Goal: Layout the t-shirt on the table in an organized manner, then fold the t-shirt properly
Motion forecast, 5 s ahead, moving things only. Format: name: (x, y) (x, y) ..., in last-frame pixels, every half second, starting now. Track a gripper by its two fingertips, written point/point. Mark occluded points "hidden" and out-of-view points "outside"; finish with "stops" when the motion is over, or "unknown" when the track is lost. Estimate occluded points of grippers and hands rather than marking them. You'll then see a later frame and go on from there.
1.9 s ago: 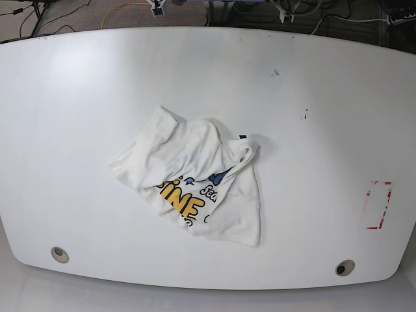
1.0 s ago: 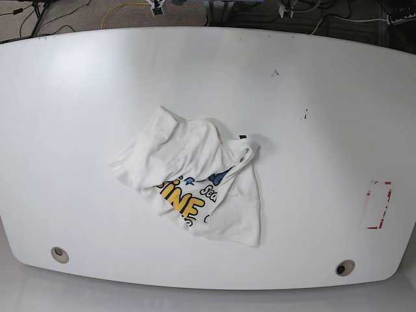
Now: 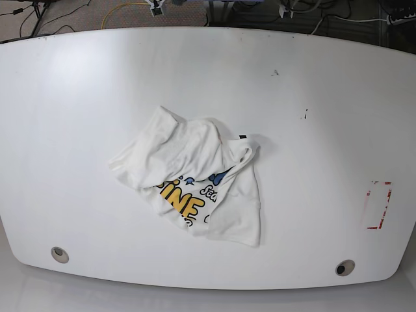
robot's left gripper: outside outside (284, 2)/(276, 2) (288, 4)/(281, 4) outside outside outside (331, 5)/(321, 3) (336, 21)/(326, 19) (339, 50)/(329, 48) (346, 84)/(327, 81)
robot's right gripper: outside outside (175, 4)/(170, 5) (174, 4)/(169, 5) outside outside outside outside (157, 12)/(150, 14) (156, 51)/(148, 52) (161, 89)/(142, 92)

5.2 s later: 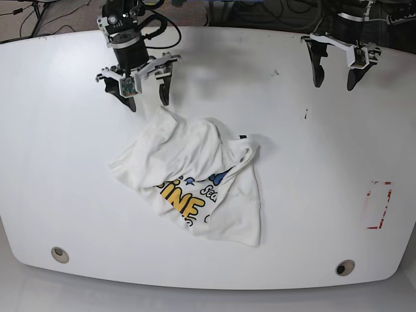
white printed t-shirt: (193, 176) (193, 176) (193, 176) (193, 176) (194, 176) (198, 181) (209, 193) (218, 212) (226, 233) (230, 238) (231, 239)
robot's left gripper: (350, 90)/(321, 87) (349, 100)/(321, 97) (364, 103)/(336, 101) (363, 99)/(336, 96) (355, 100)/(328, 95) (347, 96)/(320, 91) (334, 120)/(307, 114) (319, 149)/(292, 144) (285, 146)/(260, 139) (263, 159)/(240, 152) (247, 180)/(225, 175)
robot's right gripper: (166, 105)/(139, 110) (214, 129)/(189, 143) (249, 130)/(229, 147) (258, 141)/(238, 158) (252, 150)/(247, 155) (258, 175)/(256, 176) (264, 252)/(262, 254) outside outside outside outside

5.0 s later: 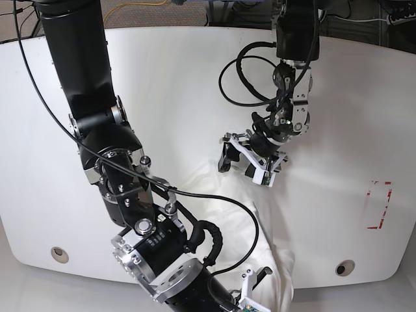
white printed t-shirt: (231, 239) (231, 240) (233, 239) (233, 237) (235, 238) (239, 238) (249, 246) (210, 246) (180, 243) (185, 239) (189, 237)
robot's left gripper: (247, 180)/(225, 175) (247, 188)/(226, 186) (231, 185)/(230, 185) (253, 171)/(252, 171) (302, 180)/(301, 180) (349, 199)/(348, 198) (383, 241)/(382, 241) (394, 260)/(393, 260) (351, 229)/(334, 226) (287, 203)/(260, 197) (267, 208)/(242, 207)

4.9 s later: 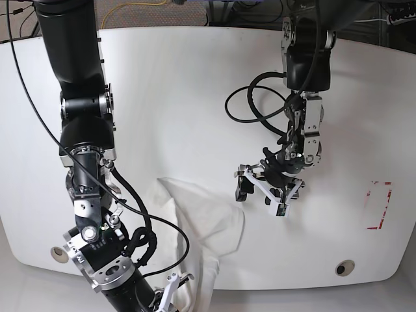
white printed t-shirt: (189, 237) (189, 237) (189, 237) (197, 234) (223, 226) (281, 209) (281, 192) (272, 184) (270, 184) (265, 188) (259, 197)
robot's left gripper: (266, 207)/(242, 204) (265, 202)/(242, 202) (245, 201)/(222, 201) (268, 206)/(244, 205) (340, 205)/(314, 206) (367, 197)/(343, 200) (338, 192)/(314, 193) (339, 187)/(318, 191) (329, 186)/(309, 191) (306, 188)/(297, 189) (304, 186)/(303, 187)
robot's right gripper: outside outside outside outside outside outside (281, 300)/(279, 303) (263, 285)/(261, 287) (250, 289)/(248, 291) (251, 289)/(248, 291) (220, 302)/(218, 304)

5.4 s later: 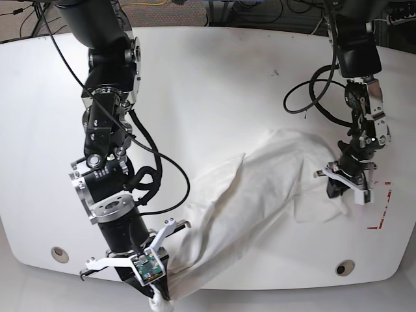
white printed t-shirt: (254, 205) (242, 228) (266, 273) (247, 279) (242, 214) (232, 167) (236, 136) (241, 122) (239, 111) stops
robot's left gripper: (336, 201)/(335, 201) (377, 231)/(375, 232) outside outside (392, 220)/(390, 220) (372, 164)/(371, 164) (370, 124)/(369, 124) (368, 99)/(366, 99) (379, 90)/(356, 82) (399, 89)/(374, 83) (414, 110)/(389, 106)
robot's right gripper: (159, 302)/(156, 304) outside outside outside (92, 270)/(90, 271) (95, 190)/(93, 190) (101, 136)/(99, 136) (112, 110)/(110, 111) (128, 93)/(102, 97) (136, 84)/(101, 89) (130, 90)/(95, 96)

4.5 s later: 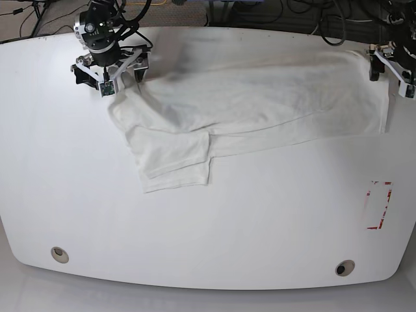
robot's left gripper: (399, 89)/(374, 83) (414, 110)/(389, 106) outside/(391, 125) (406, 136)/(380, 132) (405, 134)/(379, 130) (405, 134)/(379, 130) (406, 134)/(380, 130) (411, 121)/(387, 123) (397, 132)/(373, 134) (385, 144)/(362, 144) (394, 141)/(371, 141)
robot's right gripper: (136, 84)/(101, 89) (130, 90)/(95, 96) (126, 133)/(90, 140) (135, 149)/(101, 155) (143, 131)/(110, 137) (132, 134)/(121, 136) (127, 134)/(126, 134) (119, 139)/(117, 139) (118, 138)/(117, 138) (122, 137)/(121, 137) (122, 136)/(121, 137)

